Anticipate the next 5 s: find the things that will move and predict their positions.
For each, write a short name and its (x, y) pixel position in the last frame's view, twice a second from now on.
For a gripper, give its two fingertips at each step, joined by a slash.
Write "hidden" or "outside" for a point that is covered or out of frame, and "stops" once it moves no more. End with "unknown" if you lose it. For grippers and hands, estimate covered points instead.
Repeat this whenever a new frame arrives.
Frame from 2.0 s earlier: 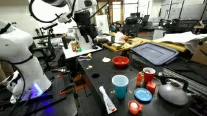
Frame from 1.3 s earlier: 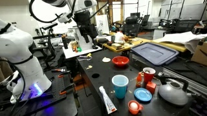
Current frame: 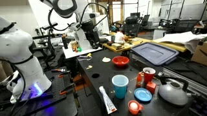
gripper: (98, 47)/(93, 45) (98, 51)/(93, 49) (97, 55)/(93, 52) (97, 57)/(93, 54) (94, 58)/(91, 55) (91, 59)/(89, 56) (87, 59)/(85, 56) (85, 58)/(84, 56) (85, 62)/(85, 58) (86, 61)/(86, 59) (86, 60)/(86, 60)

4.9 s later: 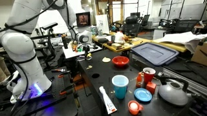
silver fork: (85, 60) (87, 59) (90, 57) (95, 56) (100, 58) (103, 62) (109, 64) (114, 66) (115, 67) (119, 68) (126, 69)
gripper: (86, 60)/(86, 60) (88, 59)/(88, 59) (92, 57)/(92, 57) (96, 56)/(96, 56) (102, 57)/(102, 57) (105, 61)/(105, 61) (111, 64)/(110, 64) (116, 66)/(116, 66) (116, 66)/(116, 66) (122, 67)/(121, 67) (128, 68)/(127, 68)

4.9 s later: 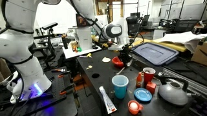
silver fork: (125, 68) (131, 73) (134, 75) (136, 78) stops
gripper: (126, 67)/(126, 67) (132, 73)/(131, 72) (136, 75)/(135, 75) (137, 76)/(137, 75) (140, 74)/(134, 73) (136, 64)/(127, 62) (129, 59)/(120, 57) (123, 57)/(115, 55) (117, 56)/(110, 54) (111, 55)/(105, 53) (110, 55)/(104, 53)

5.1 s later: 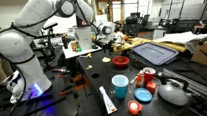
gripper: (110, 55)/(105, 53) (110, 55)/(105, 53) (110, 55)/(105, 53) (104, 54)/(101, 52) (97, 52)/(95, 50) (92, 52)/(91, 50) (87, 53)/(88, 51) (86, 55)/(86, 52) (86, 57)/(86, 54) (86, 58)/(86, 56) (86, 57)/(86, 57)

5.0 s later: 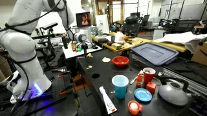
silver fork: (86, 57) (88, 57) (89, 57) (90, 58) (90, 58) (91, 62) (92, 64) stops
gripper: (86, 57)/(86, 57) (87, 57)/(87, 57) (90, 57)/(90, 57) (90, 57)/(90, 57) (91, 58)/(91, 58) (92, 58)/(91, 59) (92, 56)/(91, 58) (94, 56)/(92, 55) (92, 56)/(91, 55) (91, 59)/(90, 57) (92, 62)/(90, 59)

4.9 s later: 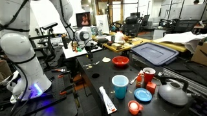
silver fork: (92, 64) (92, 64) (92, 64) (92, 64) (92, 63) (93, 60) (94, 55) (94, 52) (96, 53) (99, 56) (102, 57)
gripper: (92, 61)/(89, 59) (92, 63)/(89, 60) (92, 65)/(89, 62) (92, 66)/(90, 64) (92, 63)/(92, 63) (94, 60)/(94, 60) (95, 55)/(94, 55) (94, 53)/(94, 52) (95, 53)/(95, 53) (100, 55)/(99, 55) (103, 57)/(102, 57)

